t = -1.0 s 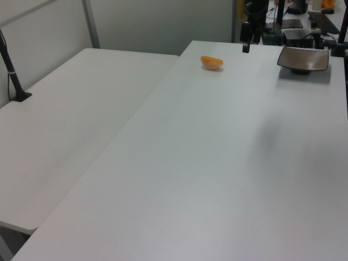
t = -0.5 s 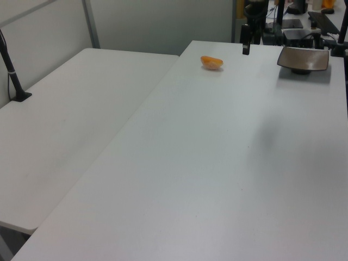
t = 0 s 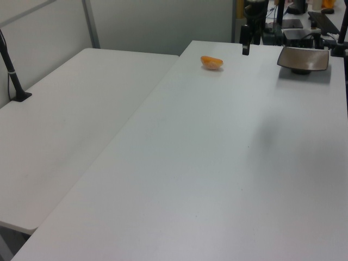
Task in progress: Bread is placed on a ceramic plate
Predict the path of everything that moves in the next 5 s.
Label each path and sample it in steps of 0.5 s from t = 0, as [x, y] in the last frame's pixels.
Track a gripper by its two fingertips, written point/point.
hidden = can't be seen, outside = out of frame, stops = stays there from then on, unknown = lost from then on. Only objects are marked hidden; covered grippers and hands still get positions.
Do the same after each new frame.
orange bread roll: [212, 63] [212, 63] [212, 63] [212, 63] [212, 63] [212, 63] [212, 62] [214, 57] [224, 43] [239, 39] [260, 38]
gripper: [256, 45]/[246, 55] [243, 32]/[230, 40] [224, 30]/[212, 38] [220, 37]/[209, 47] [222, 49]/[212, 60] [222, 56]/[212, 66] [218, 61]/[213, 66] [220, 57]/[216, 61] [228, 39]/[224, 43] [245, 38]/[240, 42] [267, 35]/[262, 39]

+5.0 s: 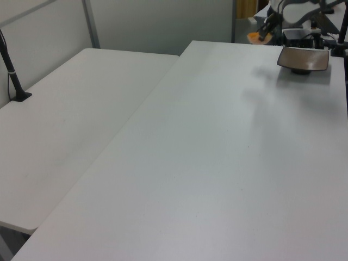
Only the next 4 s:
orange bread roll: [259, 38] [284, 41] [301, 54] [309, 60] stops
gripper: [266, 35]/[261, 40] [291, 36]/[286, 41] [301, 39]/[292, 48] [299, 36]/[288, 47] [289, 28]/[278, 34] [283, 24]/[273, 29] [270, 36]/[260, 44] [266, 39]/[258, 48] [265, 40]/[256, 50]

